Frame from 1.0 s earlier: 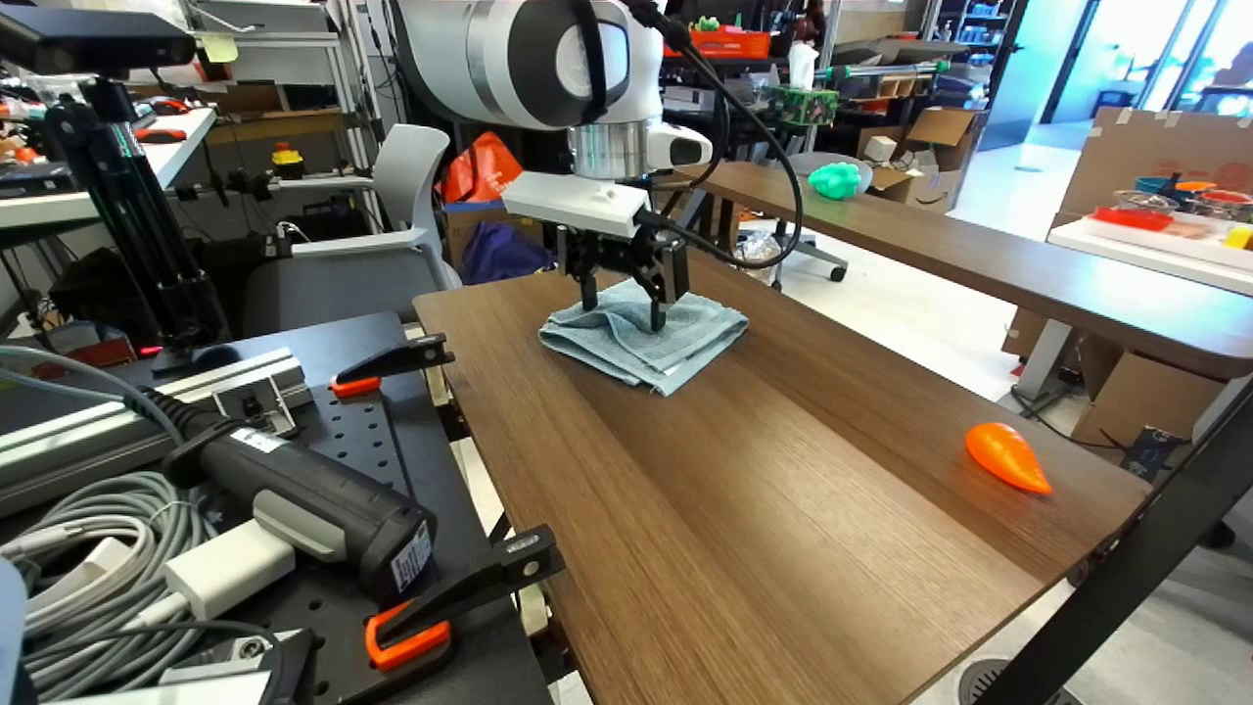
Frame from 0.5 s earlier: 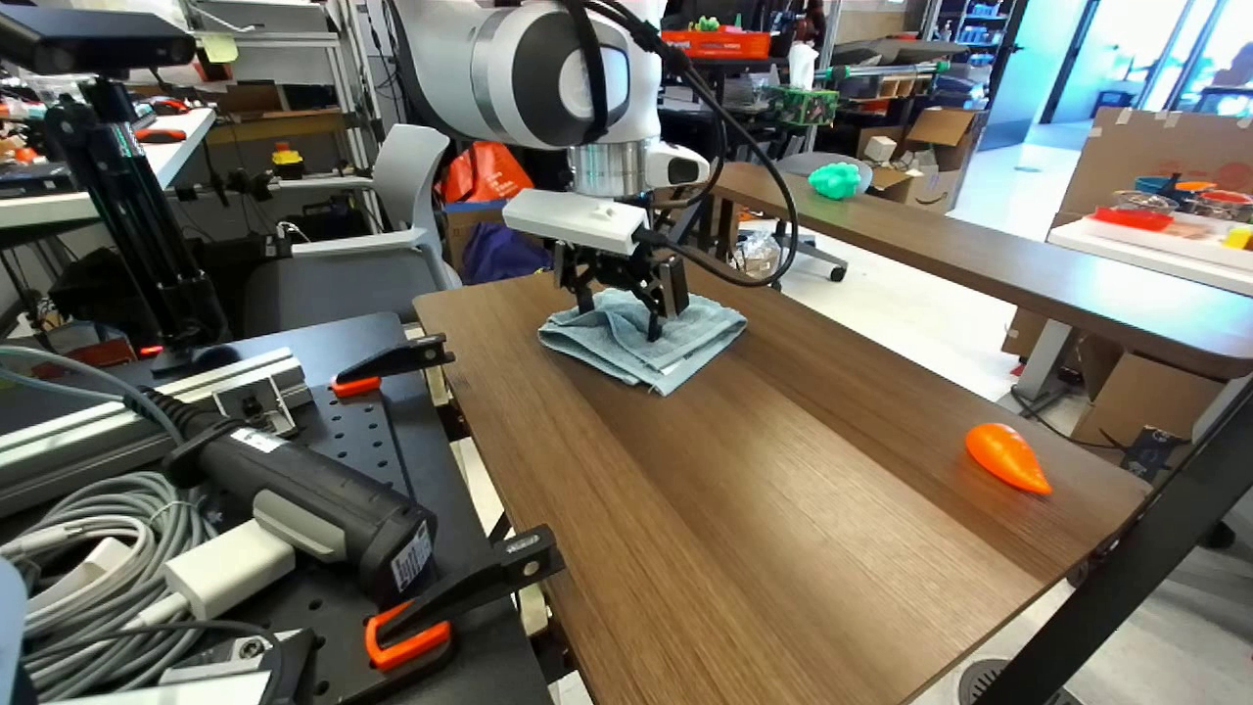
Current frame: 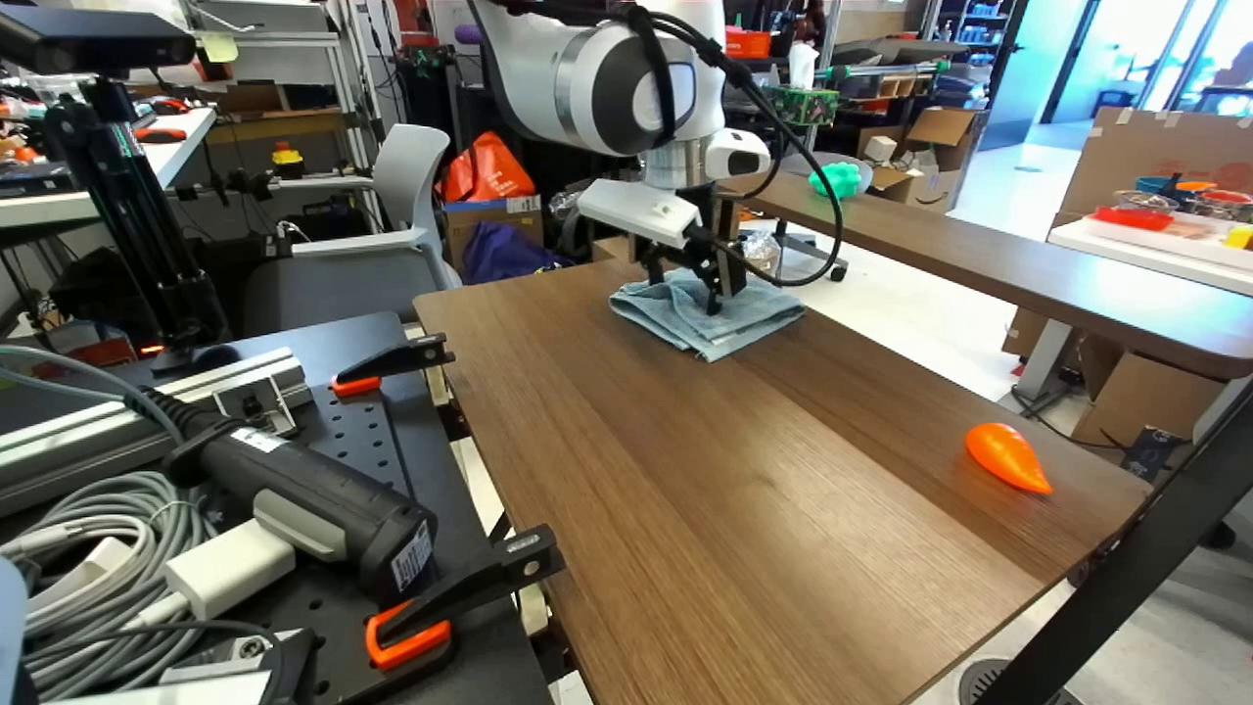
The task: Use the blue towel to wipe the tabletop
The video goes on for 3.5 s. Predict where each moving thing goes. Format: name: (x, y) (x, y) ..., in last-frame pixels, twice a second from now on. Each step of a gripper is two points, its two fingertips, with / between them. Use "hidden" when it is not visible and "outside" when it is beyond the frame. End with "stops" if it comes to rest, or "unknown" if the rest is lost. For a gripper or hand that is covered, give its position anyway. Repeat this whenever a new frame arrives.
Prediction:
blue towel: (707, 315) (717, 302) (657, 285) (617, 278) (638, 287) (583, 296) (545, 311) (538, 315)
gripper: (716, 313)/(662, 291) (756, 299)/(706, 277) (650, 296)/(599, 281) (628, 284)/(575, 277) (670, 288)/(616, 282) (602, 303)/(542, 302) (560, 302)/(488, 302) (642, 310)/(568, 294)

